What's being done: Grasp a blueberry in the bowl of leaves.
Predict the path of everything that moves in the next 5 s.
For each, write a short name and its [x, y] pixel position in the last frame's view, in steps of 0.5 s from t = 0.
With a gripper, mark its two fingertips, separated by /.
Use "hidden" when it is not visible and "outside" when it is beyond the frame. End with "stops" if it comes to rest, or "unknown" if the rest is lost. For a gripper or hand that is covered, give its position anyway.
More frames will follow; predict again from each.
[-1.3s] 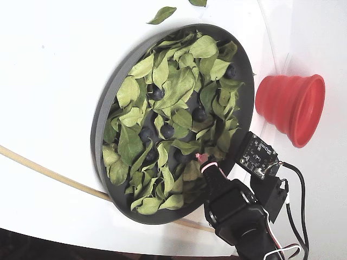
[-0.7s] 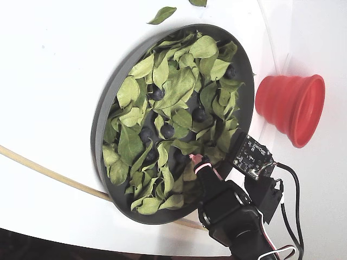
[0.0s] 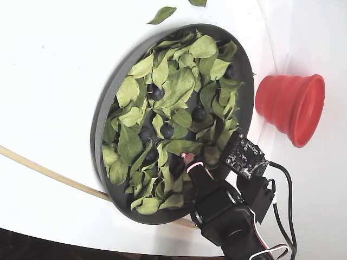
dark blueberry: [167, 131] [166, 129] [165, 127] [165, 126] stops
elongated green leaf: [183, 147] [180, 144] [177, 141] [178, 136] [180, 132] [182, 129] [183, 127] [183, 126] [183, 127] [181, 129] [175, 136]
black gripper with pink tips: [183, 155]/[188, 158] [178, 150]/[184, 153] [173, 146]/[180, 149] [169, 143]/[176, 146] [171, 140]/[177, 143] [174, 136]/[180, 140] [175, 133]/[181, 137] [176, 132]/[182, 136] [175, 133]/[182, 137] [172, 136]/[179, 140] [167, 144]/[174, 148]

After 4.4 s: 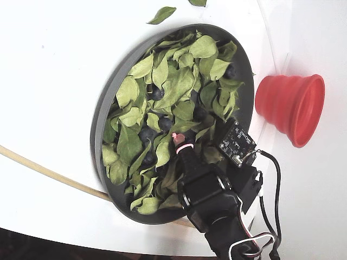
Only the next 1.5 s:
elongated green leaf: [182, 128] [176, 135] [171, 142] [167, 148]
black gripper with pink tips: [173, 135]/[181, 139] [168, 143]/[175, 146] [163, 150]/[169, 154] [158, 157]/[165, 160]

